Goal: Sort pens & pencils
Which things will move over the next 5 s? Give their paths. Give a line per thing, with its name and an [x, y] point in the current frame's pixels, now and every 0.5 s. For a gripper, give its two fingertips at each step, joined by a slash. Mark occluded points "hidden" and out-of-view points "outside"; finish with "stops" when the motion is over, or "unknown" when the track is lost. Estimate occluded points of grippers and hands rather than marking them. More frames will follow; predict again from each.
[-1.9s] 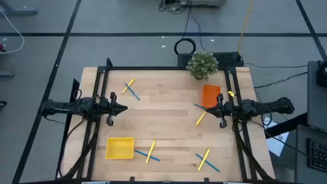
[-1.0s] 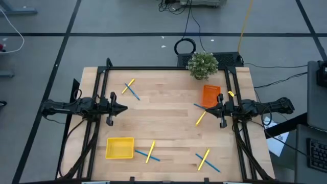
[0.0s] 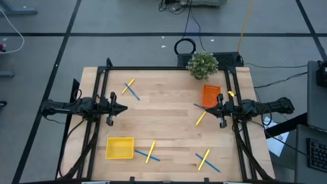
robot's right gripper: [205, 111]/[205, 111] [205, 111]/[205, 111] [205, 111]/[205, 111] [205, 111]/[205, 111] [205, 111]/[205, 111] [205, 111]/[205, 111] [205, 111]/[205, 111] [205, 111]/[205, 111] [205, 111]/[205, 111] [205, 111]/[205, 111] [211, 106]/[211, 106]

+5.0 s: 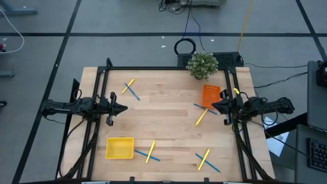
yellow pen: [202, 117] [202, 117] [202, 117] [202, 117] [202, 117] [202, 117] [202, 117] hidden hidden hidden [193, 117]
robot's left gripper: [128, 108]/[128, 109] [128, 108]/[128, 108] [121, 100]/[121, 101] [129, 99]/[129, 99] [128, 100]/[128, 100] [130, 100]/[130, 100] [130, 98]/[130, 99] [131, 99]/[131, 100] stops
robot's right gripper: [211, 106]/[211, 106] [208, 105]/[208, 105] [205, 105]/[205, 105] [205, 104]/[205, 104] [203, 97]/[203, 97] [191, 110]/[192, 105] [204, 120]/[204, 115] [205, 118]/[202, 114] [204, 117]/[202, 112] [204, 116]/[203, 114] [203, 116]/[202, 115]

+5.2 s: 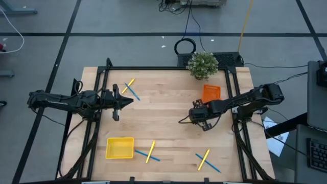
yellow pen: [193, 117] [181, 111] [177, 107] [177, 105] [174, 106] [169, 109] [166, 110] [166, 110] [166, 110] [166, 110] [155, 106]
robot's left gripper: [134, 99]/[134, 101] [134, 100]/[134, 101] [142, 96]/[143, 101] [139, 97]/[140, 103] [149, 100]/[149, 106] [160, 106]/[160, 112] [165, 109]/[165, 115] [168, 111]/[168, 117] [169, 111]/[169, 115] [168, 113]/[168, 114] [157, 109]/[157, 110]
robot's right gripper: [197, 117]/[197, 116] [177, 113]/[177, 112] [176, 105]/[176, 105] [176, 106]/[176, 106] [172, 108]/[172, 108] [165, 111]/[165, 110] [165, 112]/[165, 111] [165, 111]/[165, 111] [165, 111]/[165, 111] [165, 112]/[165, 110] [168, 114]/[168, 105]

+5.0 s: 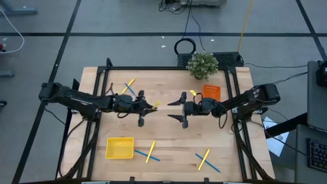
yellow pen: [155, 106] [132, 103] [129, 104] [129, 128] [123, 146] [120, 149] stops
robot's left gripper: [157, 109]/[157, 110] [138, 104]/[138, 105] [135, 104]/[135, 105] [131, 130]/[131, 131] [117, 148]/[117, 149] [114, 150]/[114, 151] [114, 148]/[114, 152] [133, 121]/[133, 125] [146, 109]/[146, 114] [144, 106]/[144, 111] [141, 95]/[143, 99]
robot's right gripper: [168, 114]/[168, 105] [182, 115]/[181, 105] stops

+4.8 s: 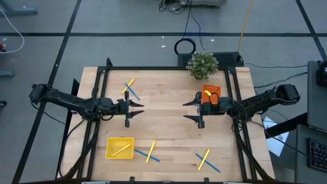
yellow pen: [128, 86] [128, 86] [128, 86] [128, 86] [128, 86] [130, 89] [133, 93] [135, 92] stops
blue pencil: [132, 92] [132, 92] [132, 92] [132, 92] [133, 92] [134, 94] [138, 99] [138, 104] stops
robot's left gripper: [144, 106]/[144, 111] [130, 85]/[133, 87] [126, 87]/[129, 88] [123, 89]/[127, 91] [124, 92]/[126, 93] [127, 96]/[127, 96] [129, 99]/[130, 99] [131, 97]/[131, 97] [138, 92]/[139, 93] [140, 90]/[140, 95] [139, 89]/[139, 93]

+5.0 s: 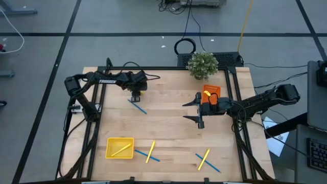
yellow pen: [135, 90] [135, 91] [135, 91] hidden [165, 103] [219, 121] [225, 123] stops
robot's left gripper: [139, 89]/[139, 93] [139, 91]/[139, 95] [137, 93]/[137, 94] [139, 88]/[139, 88] [152, 103]/[152, 103] [150, 106]/[150, 106] stops
robot's right gripper: [183, 116]/[182, 106] [183, 116]/[182, 106] [183, 116]/[182, 106] [183, 116]/[182, 106] [183, 116]/[182, 106] [183, 116]/[182, 106] [186, 119]/[187, 110] [221, 124]/[227, 118] [223, 126]/[228, 120] [223, 125]/[229, 119] [219, 127]/[225, 121]

